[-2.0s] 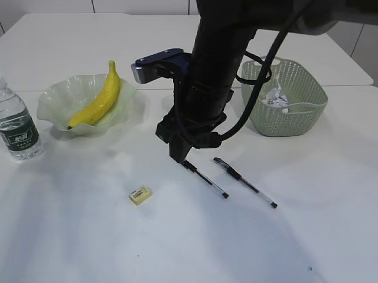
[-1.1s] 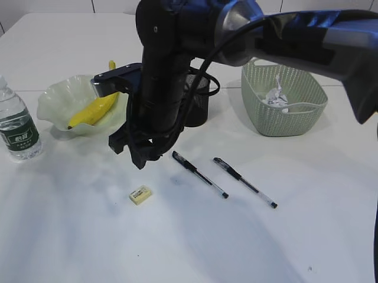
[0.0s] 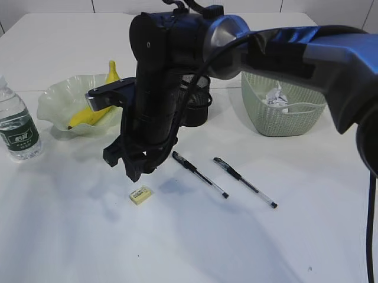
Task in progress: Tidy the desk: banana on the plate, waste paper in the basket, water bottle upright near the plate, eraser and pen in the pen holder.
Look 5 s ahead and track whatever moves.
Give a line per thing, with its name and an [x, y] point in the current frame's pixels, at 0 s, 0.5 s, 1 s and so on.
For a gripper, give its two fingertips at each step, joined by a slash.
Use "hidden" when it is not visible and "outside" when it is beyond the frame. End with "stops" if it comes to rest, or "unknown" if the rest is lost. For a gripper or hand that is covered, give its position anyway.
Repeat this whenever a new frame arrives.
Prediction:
robot's right gripper: [134, 174]/[151, 163] [137, 191]/[157, 177] [130, 192]/[150, 178] [124, 186]/[145, 173] [125, 190]/[145, 176] [127, 195]/[147, 181] [130, 200]/[149, 186] [130, 201]/[149, 187] [134, 200]/[152, 186] [138, 198]/[155, 184] [140, 197]/[154, 185]

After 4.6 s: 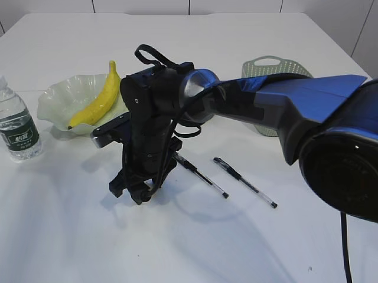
small yellow eraser: [141, 195] hidden hidden hidden [133, 152] [136, 127] [156, 91] hidden hidden hidden hidden
robot's right gripper: [138, 198]/[156, 184] [140, 196]/[153, 185] [141, 196]/[153, 186] [142, 196]/[153, 187] [131, 169]/[143, 161] [129, 119]/[141, 112] [150, 87]/[162, 82] [186, 69]/[198, 65] [190, 43]/[202, 40] [196, 45]/[208, 44] [195, 64]/[206, 63]

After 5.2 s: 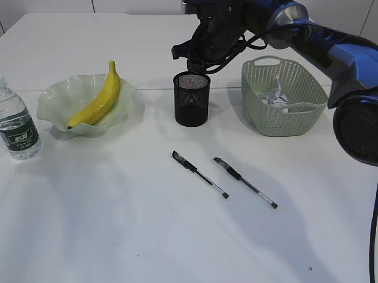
robot's right gripper: [193, 66]/[204, 65] [194, 72]/[205, 71] [193, 75]/[206, 73] [192, 77]/[205, 76] [189, 73]/[205, 71] [207, 84]/[224, 83] [199, 77]/[216, 77] [204, 62]/[220, 60] [210, 82]/[226, 79] [225, 94]/[241, 90] [234, 122]/[250, 117]

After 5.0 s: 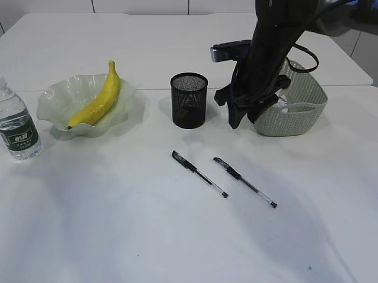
robot's right gripper: [235, 124]/[251, 120] [224, 134]/[240, 130] [224, 151]/[239, 147] [224, 157]/[238, 152] [224, 158]/[237, 152] [223, 167]/[236, 162] [223, 172]/[236, 166] stops

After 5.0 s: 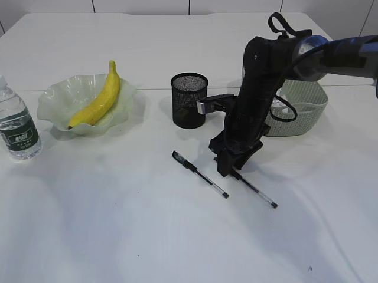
black gel pen: [245, 182] [245, 182] [245, 182] [245, 182] [245, 182] [244, 183] [243, 180] [240, 171] [234, 154] [226, 131] [219, 106]
robot's right gripper: [224, 172]/[237, 166] [224, 172]/[237, 166] [225, 170]/[236, 165] [226, 171]/[235, 166] [227, 171]/[235, 167] [229, 170]/[233, 168] [229, 168]/[232, 166] [225, 157]/[229, 155] [222, 144]/[225, 142] [215, 117]/[219, 115] [211, 91]/[215, 90]

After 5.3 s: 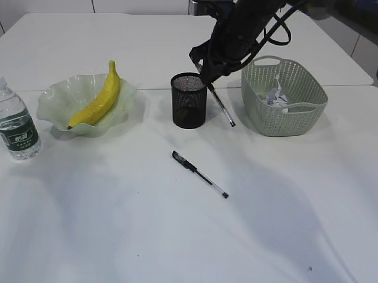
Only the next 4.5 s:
black gel pen: [216, 95] [198, 56] [190, 36] [188, 43] [189, 55] [191, 64] [191, 67] [191, 69] [191, 71] [188, 83]
robot's right gripper: [206, 77]/[210, 76] [192, 31]/[196, 31] [190, 7]/[194, 7] [187, 29]/[191, 29] [189, 40]/[193, 40] [189, 48]/[193, 47] [189, 50]/[193, 50] [189, 51]/[193, 51] [188, 54]/[193, 54] [187, 57]/[194, 56]

